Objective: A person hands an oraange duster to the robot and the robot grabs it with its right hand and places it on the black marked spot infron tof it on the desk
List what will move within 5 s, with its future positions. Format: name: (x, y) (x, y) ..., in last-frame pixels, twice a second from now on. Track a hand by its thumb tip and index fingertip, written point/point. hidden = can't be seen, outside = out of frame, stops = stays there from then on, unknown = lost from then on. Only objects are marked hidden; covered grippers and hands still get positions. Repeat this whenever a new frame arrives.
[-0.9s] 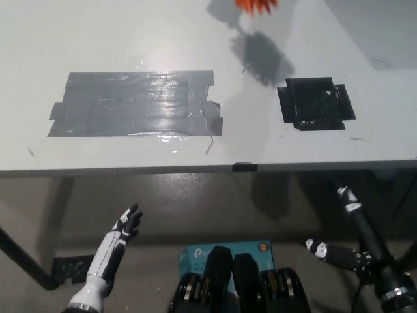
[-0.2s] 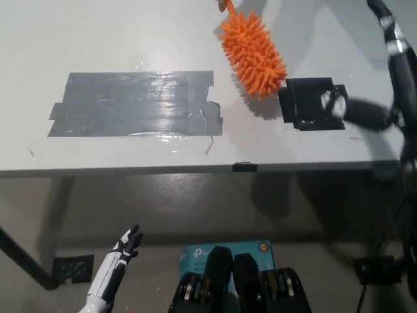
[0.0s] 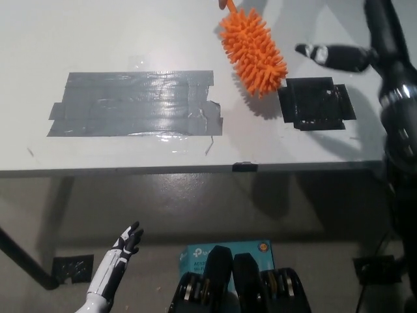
orange duster: (251, 44) (255, 46) (254, 53) (251, 50) (254, 53) (261, 59) (276, 30) (311, 17) (334, 65) (324, 94) (320, 96)
left robot hand: (137, 249)/(137, 222) (139, 247)/(140, 220) (143, 238)/(145, 211) (145, 230)/(147, 204) (146, 225)/(148, 199) (148, 222)/(149, 196) (149, 219)/(150, 193) (149, 219)/(150, 193) (155, 214)/(151, 193) (157, 209)/(151, 188) (157, 209)/(151, 189)
right robot hand: (296, 48)/(355, 0) (272, 50)/(301, 0) (234, 71)/(257, 20) (226, 73)/(250, 32) (233, 76)/(252, 47) (247, 77)/(262, 56) (261, 44)/(277, 23) (295, 27)/(312, 4) (317, 81)/(335, 60) (310, 96)/(328, 67) (313, 30)/(348, 11)

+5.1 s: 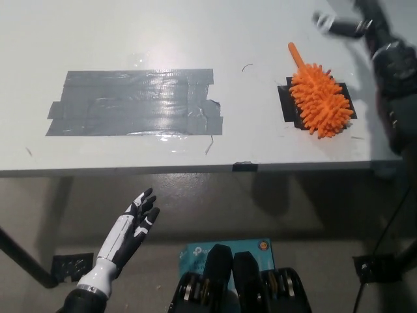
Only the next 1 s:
left robot hand: (157, 209)/(151, 189) (158, 211)/(151, 191) (154, 218)/(150, 201)
right robot hand: (314, 16)/(352, 0) (362, 0)/(401, 0) (351, 124)/(400, 60)

